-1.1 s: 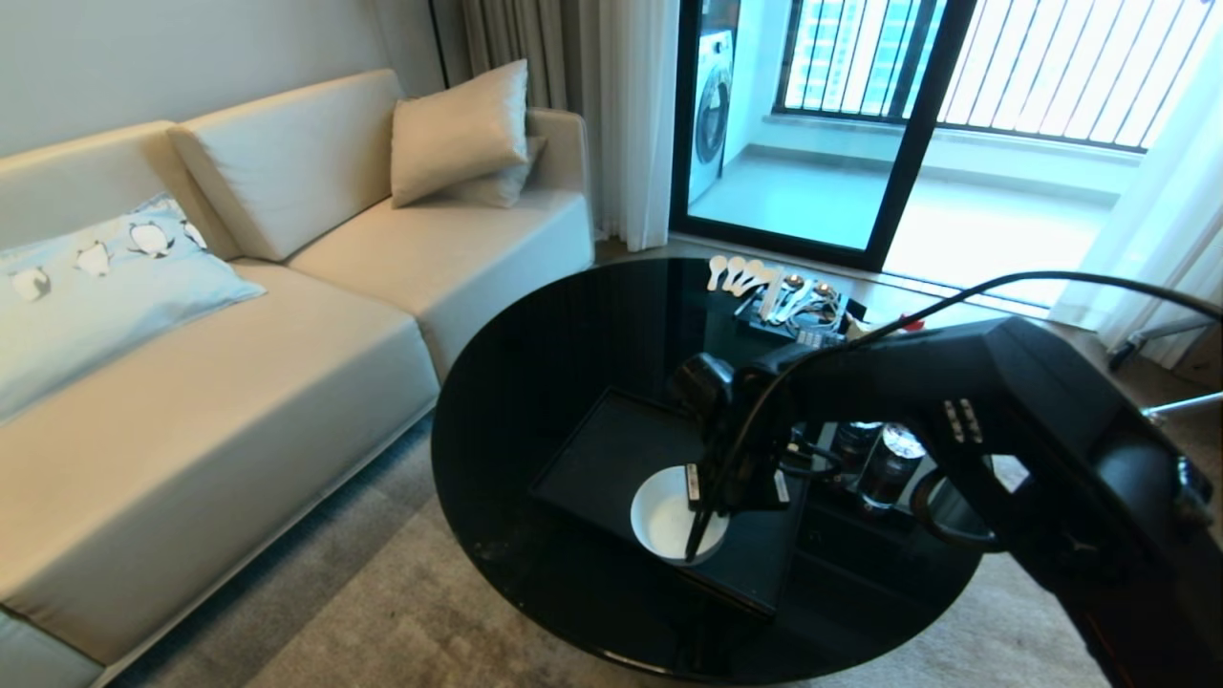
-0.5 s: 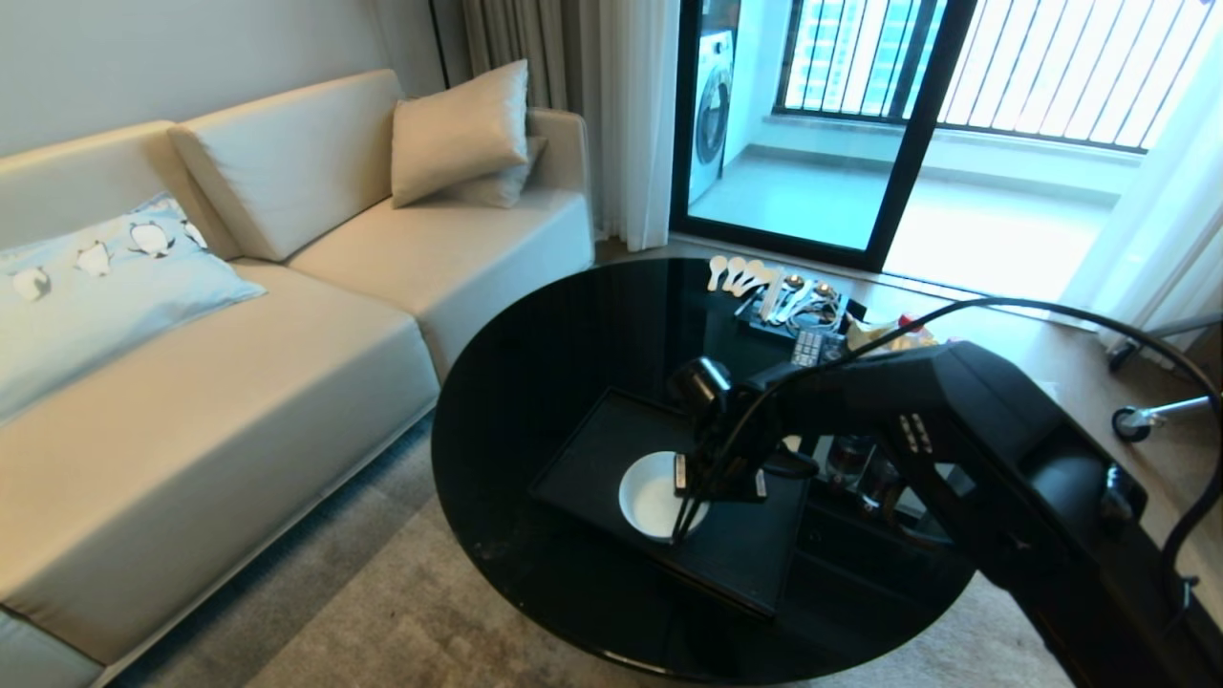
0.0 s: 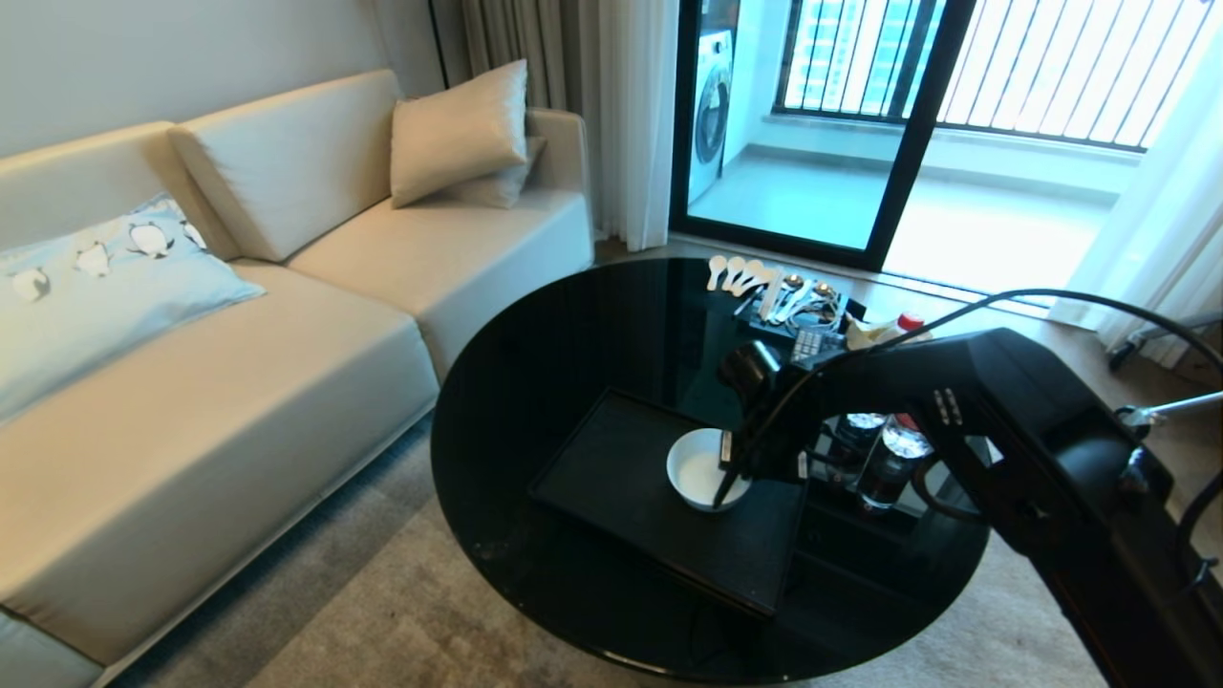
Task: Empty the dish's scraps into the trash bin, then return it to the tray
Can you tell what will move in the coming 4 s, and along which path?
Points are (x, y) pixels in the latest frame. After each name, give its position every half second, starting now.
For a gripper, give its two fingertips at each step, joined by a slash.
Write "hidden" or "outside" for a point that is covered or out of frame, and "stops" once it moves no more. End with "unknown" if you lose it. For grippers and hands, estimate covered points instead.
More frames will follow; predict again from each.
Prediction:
robot's right gripper: (744, 476)/(746, 476) (751, 484)/(753, 484) (733, 479)/(764, 484) (724, 434)/(780, 444) (755, 393)/(826, 398) (859, 406)/(863, 406) (1020, 479)/(1023, 479) (1183, 646)/(1186, 646) outside

